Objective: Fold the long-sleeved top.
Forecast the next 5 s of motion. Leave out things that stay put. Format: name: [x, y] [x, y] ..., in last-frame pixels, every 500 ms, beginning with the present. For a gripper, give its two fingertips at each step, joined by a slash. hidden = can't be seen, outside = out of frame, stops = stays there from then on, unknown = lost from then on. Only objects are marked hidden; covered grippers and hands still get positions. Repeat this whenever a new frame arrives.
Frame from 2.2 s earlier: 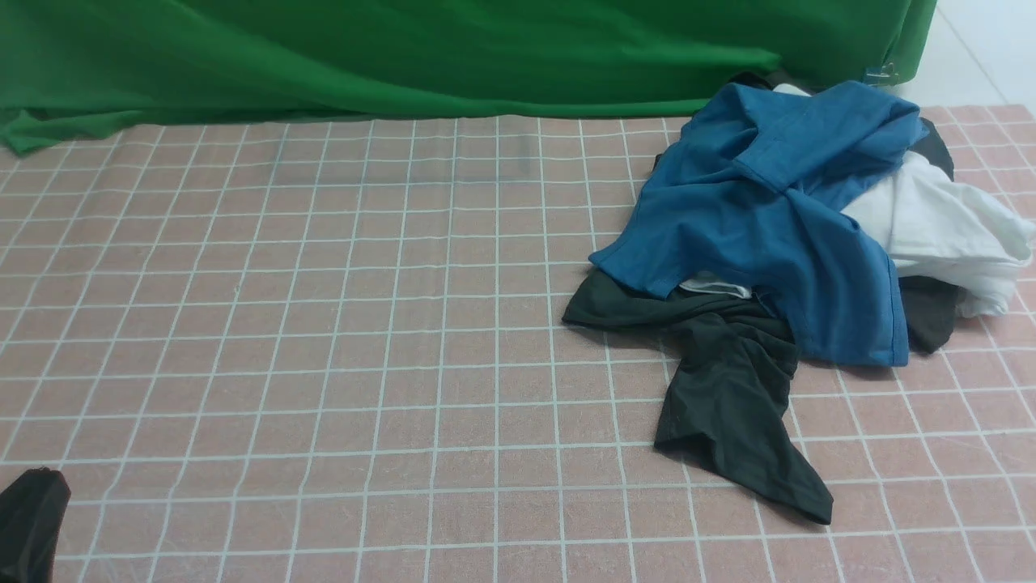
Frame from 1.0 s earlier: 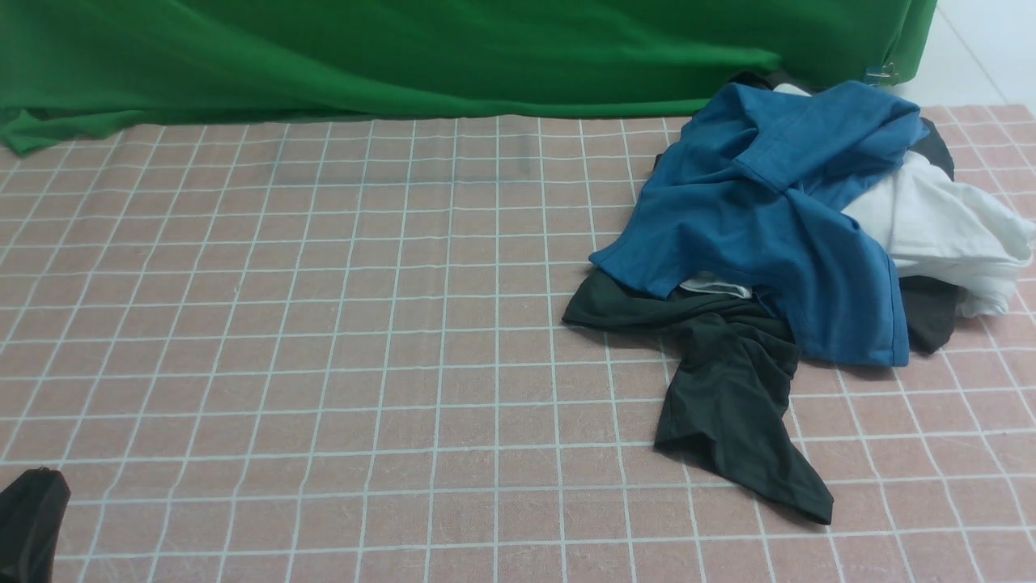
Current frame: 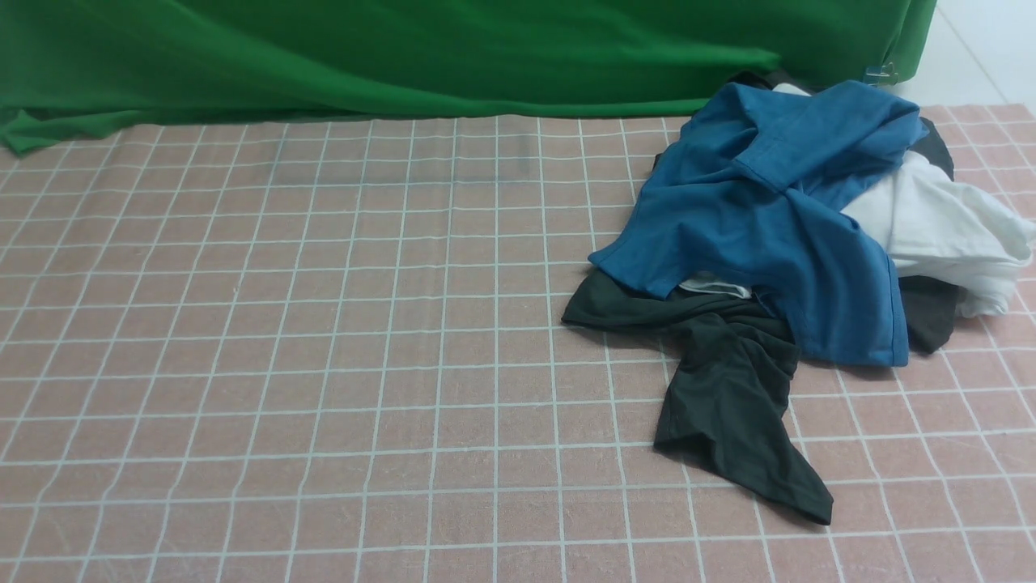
blue shirt: [774, 212] [774, 212] [774, 212] [774, 212] [774, 215] [789, 193] [854, 67] hidden hidden hidden [997, 222]
white shirt: [890, 227] [890, 227] [890, 227] [890, 227] [890, 227] [877, 222] [849, 195] [885, 180] [926, 175] hidden [1000, 327]
robot's left gripper: outside [87, 371]/[91, 371] [318, 394]/[321, 396] [416, 290]/[418, 293] [400, 297]/[403, 301] [395, 299]/[398, 302] [390, 291]/[392, 295] [389, 292]/[391, 295] [387, 294]/[390, 297] [377, 295]/[379, 298] [374, 292]/[376, 295]
robot's right gripper: outside outside [977, 384]/[1007, 377] [870, 235]/[930, 223] [797, 181]/[859, 169] [777, 227]/[793, 221] outside outside outside outside outside

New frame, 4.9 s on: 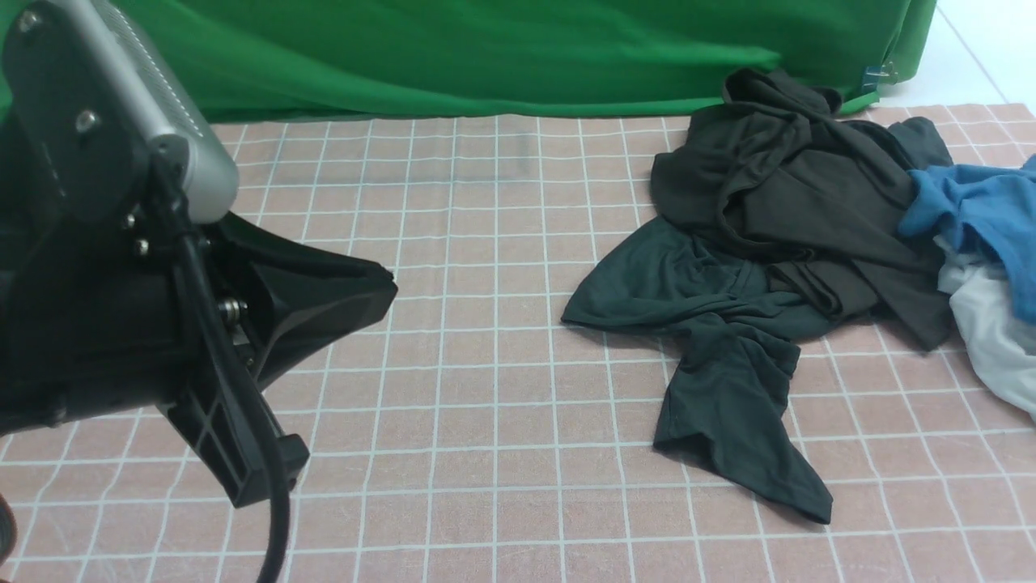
black long-sleeved top: [814, 201] [814, 201] [814, 201] [839, 140] [710, 106] [291, 251] [340, 381] stops
blue shirt: [997, 222] [997, 222] [997, 222] [997, 222] [990, 223] [971, 227] stops
dark teal-grey shirt: [761, 291] [761, 291] [761, 291] [761, 291] [761, 291] [761, 291] [761, 291] [761, 291] [761, 291] [776, 243] [849, 151]
robot's left gripper: [374, 293]/[376, 297] [373, 290]/[376, 293] [369, 290]/[372, 294] [324, 273]/[327, 277] [124, 218]/[128, 222] [106, 332]/[110, 337] [117, 393]/[120, 398] [118, 393]/[121, 397] [115, 368]/[118, 373] [127, 379]/[131, 383] [164, 420]/[167, 424]
robot's right gripper: outside [802, 162]/[877, 148] [743, 197]/[792, 190] [809, 33]/[824, 29] outside outside [384, 74]/[460, 7] [702, 128]/[770, 80] [720, 368]/[795, 355] [718, 349]/[730, 344] outside

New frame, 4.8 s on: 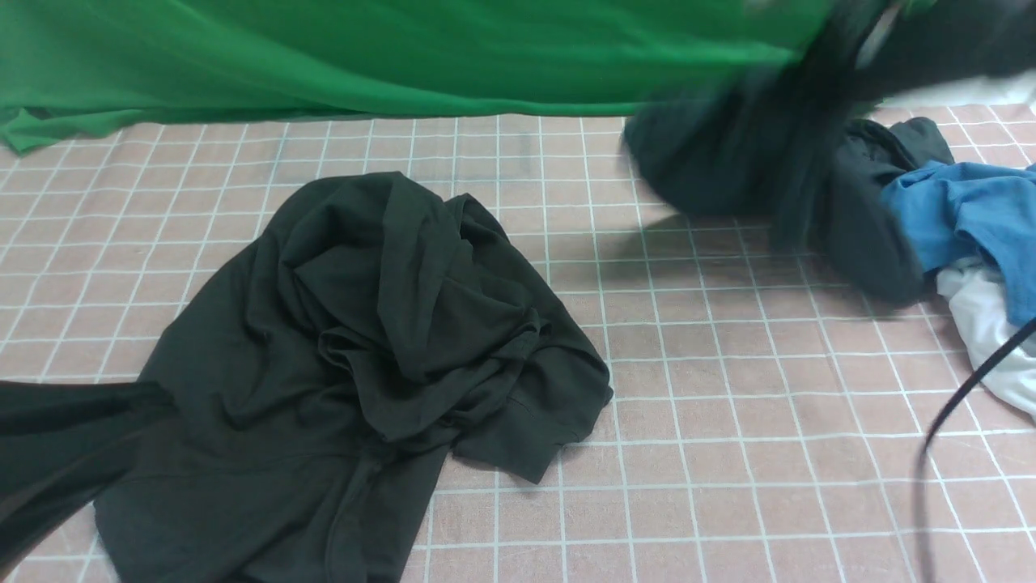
black long-sleeved top: [340, 381] [340, 381] [340, 381] [340, 381] [340, 381] [340, 378] [359, 363] [460, 321] [528, 296] [598, 286] [615, 283]
dark teal-grey shirt: [798, 170] [926, 123] [914, 158] stops
robot's left gripper: [160, 415]/[163, 419] [167, 428]/[170, 432] [126, 429]/[130, 432] [112, 431]/[116, 434] [112, 425]/[116, 428] [114, 422]/[117, 425] [114, 419]/[117, 422] [130, 418]/[134, 421] [280, 446]/[282, 449] [322, 468]/[324, 472] [483, 542]/outside
robot's right gripper: [801, 85]/[810, 82] outside [826, 39]/[888, 18] [449, 427]/[467, 346] [342, 429]/[377, 355] [394, 429]/[409, 397] [459, 204]/[462, 199] outside outside outside outside

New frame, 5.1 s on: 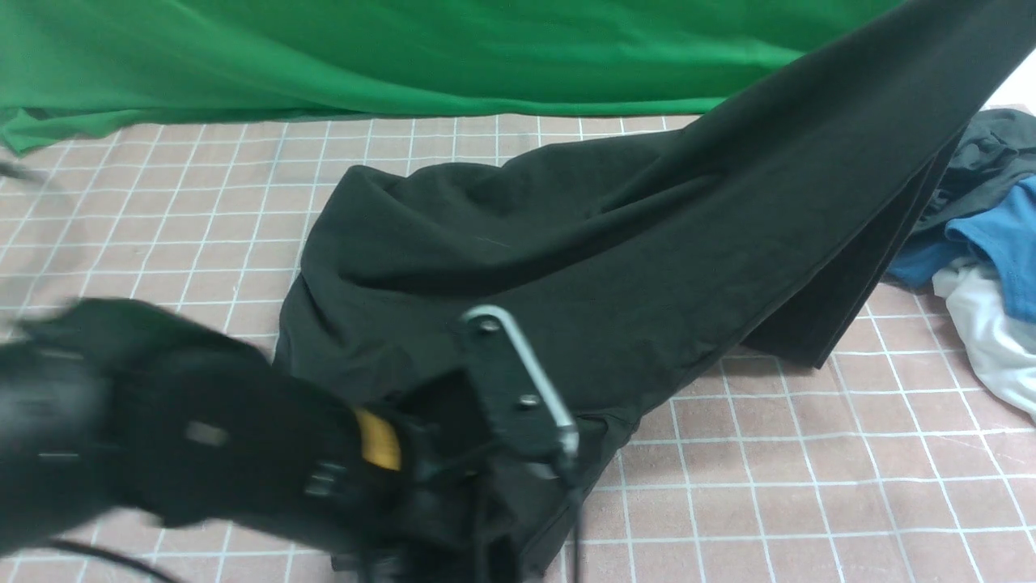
black long-sleeved top: [615, 283] [615, 283] [623, 251] [477, 154] [381, 188] [285, 222] [312, 279] [524, 370] [599, 402] [642, 389] [651, 385]
robot's left gripper: [501, 536]/outside [524, 523]/outside [460, 405]/[462, 412] outside outside outside [449, 90]/[454, 96] [732, 230]/[737, 235] [923, 327]/[937, 349] [776, 217]/[820, 321] [269, 202]/[272, 205]
robot's right gripper: outside outside outside outside outside outside outside outside outside outside [560, 536]/[588, 483]

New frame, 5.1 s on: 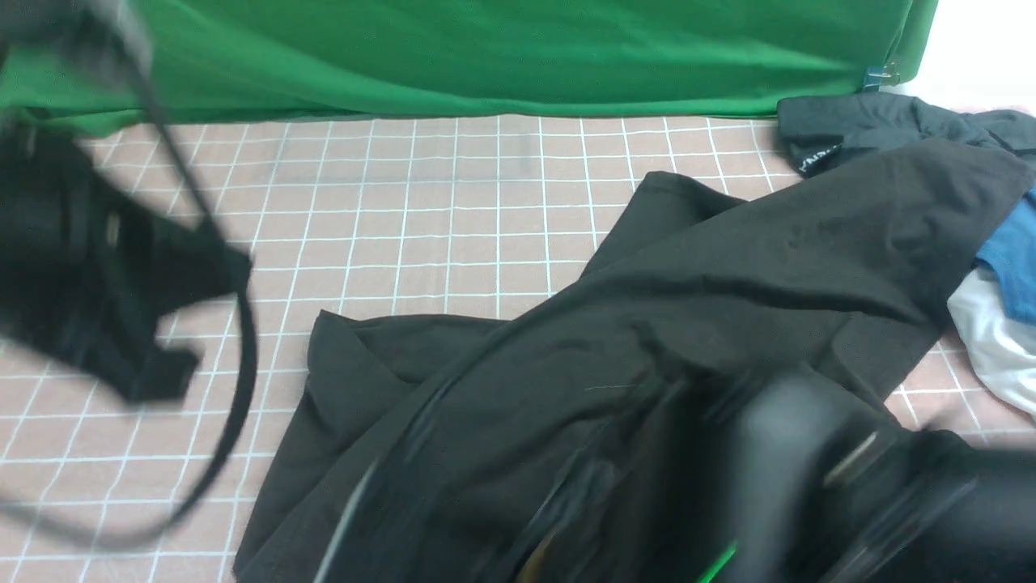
black long-sleeved top: [651, 385] [651, 385] [651, 385] [651, 385] [651, 385] [675, 364] [764, 383] [798, 388] [814, 387] [830, 386] [834, 385]
robot's left gripper: [237, 276]/[239, 279] [232, 396]/[234, 399] [233, 397]/[235, 400] [235, 391]/[237, 393] [233, 401]/[235, 403] [236, 382]/[239, 385] [307, 382]/[309, 384] [532, 401]/[534, 404] [672, 262]/[675, 294] [639, 255]/[624, 312] [639, 253]/[629, 295]
robot's right gripper: outside outside outside outside outside [572, 554]/[575, 543] outside outside outside outside outside

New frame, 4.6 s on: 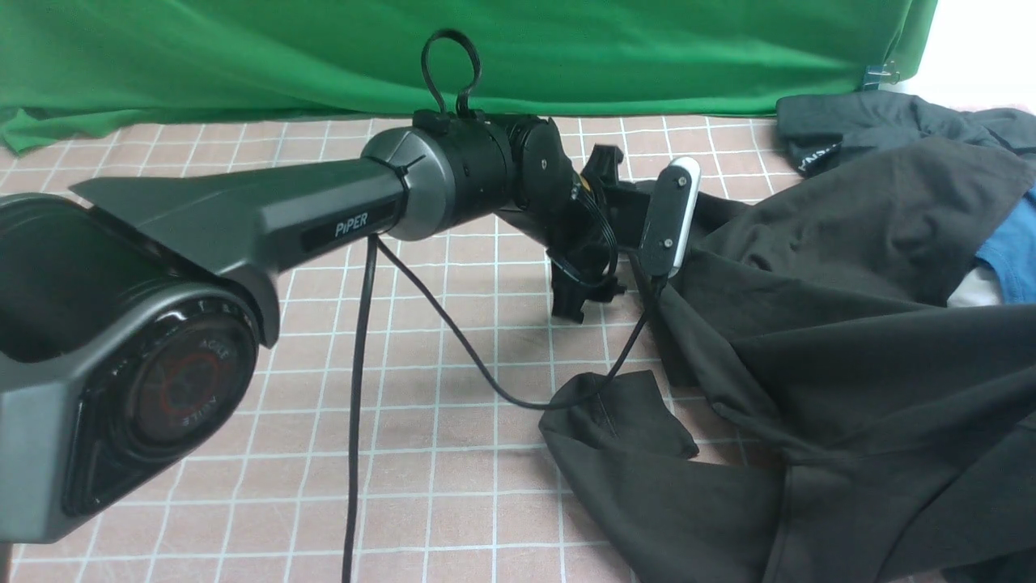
black long-sleeved top: [834, 385] [834, 385] [834, 385] [783, 361] [655, 300] [527, 239] [572, 302] [660, 397] [712, 453] stops
robot's left gripper: [637, 246]/[625, 297] [641, 251]/[631, 290] [658, 292]/[656, 298] [615, 191]/[615, 196] [356, 14]/[359, 19] outside [161, 342]/[164, 347] [442, 549]/[444, 554] [523, 527]/outside outside outside
robot's right gripper: outside outside outside outside outside outside outside outside outside [1032, 229]/outside [996, 228]/[1004, 223]

